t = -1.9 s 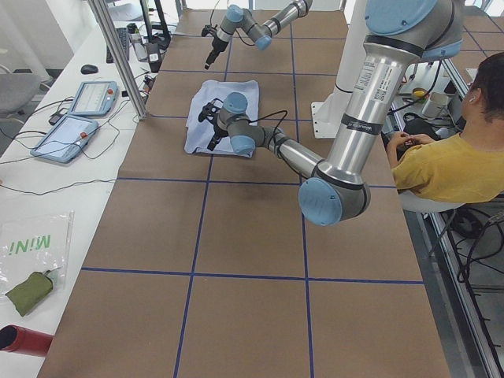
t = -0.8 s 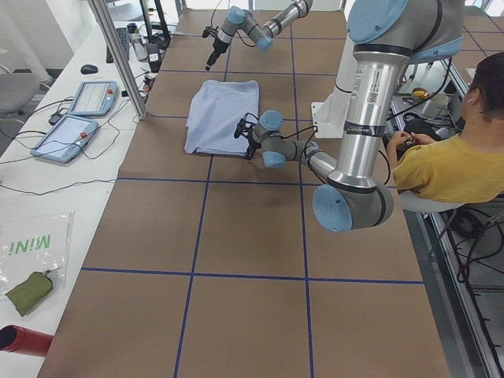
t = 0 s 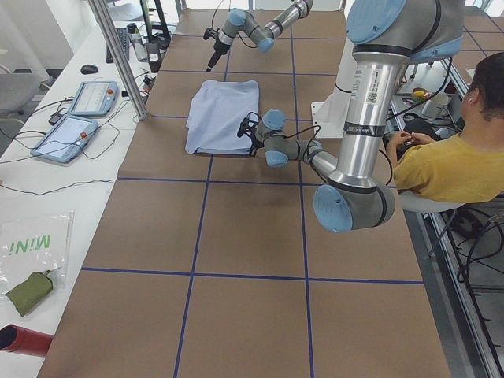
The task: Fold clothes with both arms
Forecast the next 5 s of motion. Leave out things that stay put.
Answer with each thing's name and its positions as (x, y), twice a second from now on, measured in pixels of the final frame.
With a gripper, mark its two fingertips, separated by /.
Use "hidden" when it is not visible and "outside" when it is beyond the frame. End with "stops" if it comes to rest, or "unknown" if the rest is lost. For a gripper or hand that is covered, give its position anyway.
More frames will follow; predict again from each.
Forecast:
light blue shirt: (223, 117) (219, 125) (215, 133) (211, 137) (206, 138) stops
robot's left gripper: (252, 150)/(252, 150) (242, 158)/(242, 158) (199, 177)/(199, 176) (164, 171)/(164, 171) (154, 161)/(154, 161) (156, 162)/(167, 152) stops
robot's right gripper: (208, 72)/(213, 65) (209, 73)/(214, 66) (210, 74)/(215, 68) (216, 79)/(221, 74) (221, 81)/(226, 77) (228, 85)/(235, 80) (238, 100)/(248, 95) (239, 112)/(250, 106) (240, 115)/(250, 110) (241, 116)/(248, 112) (240, 118)/(248, 114)

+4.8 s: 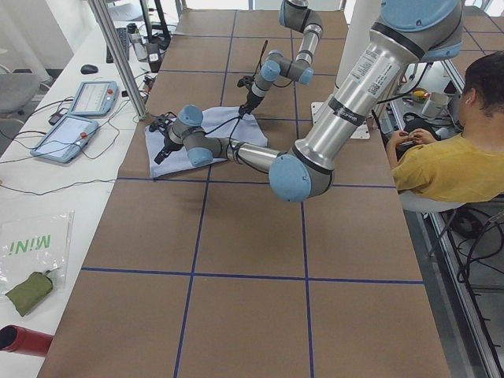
robot's left gripper: (159, 163)/(171, 150) (158, 163)/(171, 150) (159, 163)/(171, 150) (160, 160)/(173, 148) (191, 150)/(200, 134) (238, 151)/(243, 133) (258, 153)/(257, 136) (259, 147)/(257, 135) (259, 149)/(257, 137) (262, 149)/(260, 136) (263, 148)/(262, 137)

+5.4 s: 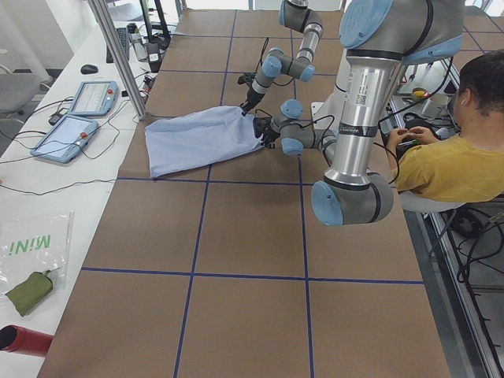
light blue shirt: (203, 140) (218, 132) (234, 124) (249, 115) (252, 113) (254, 112) (250, 112) (246, 113) (245, 113) stops
robot's left gripper: (263, 145)/(262, 141) (264, 130)/(264, 130) (272, 107)/(272, 106) (286, 94)/(286, 93) (282, 99)/(282, 99) (263, 96)/(263, 96) (239, 109)/(239, 109) (225, 118)/(225, 118) (223, 124)/(223, 123) (220, 123)/(220, 119) (213, 129)/(219, 113)
robot's right gripper: (244, 115)/(244, 115) (248, 108)/(248, 108) (272, 90)/(272, 90) (297, 69)/(297, 69) (283, 71)/(283, 71) (259, 77)/(259, 77) (246, 86)/(246, 86) (235, 97)/(235, 97) (229, 97)/(229, 97) (224, 94)/(225, 94) (226, 100)/(232, 94)

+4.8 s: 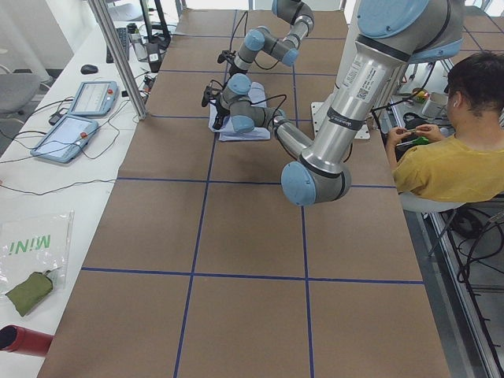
robot's left gripper: (215, 126)/(218, 113) (212, 130)/(218, 114) (212, 130)/(218, 114) (212, 130)/(218, 113) (213, 129)/(219, 112) (226, 128)/(232, 111) (229, 131)/(240, 117) (212, 156)/(230, 146) (216, 203)/(234, 187) (225, 238)/(238, 215) (233, 248)/(244, 223)
robot's right gripper: (223, 96)/(227, 93) (234, 110)/(240, 101) (227, 115)/(231, 104) (213, 109)/(218, 97) (206, 104)/(211, 94) (208, 90)/(214, 80) (225, 48)/(226, 37) (243, 14)/(239, 4) (265, 3)/outside (271, 5)/outside (272, 5)/outside

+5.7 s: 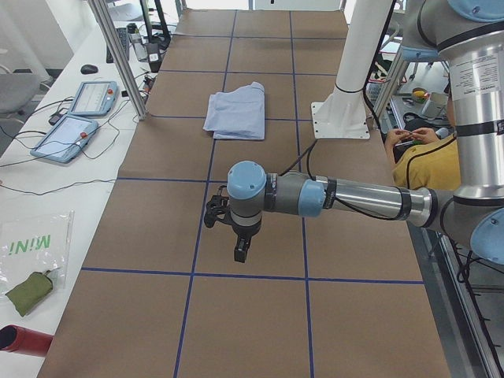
robot's left gripper: (241, 257)/(249, 230) (244, 262)/(252, 235) (242, 260)/(249, 233) (243, 265)/(251, 238) stops

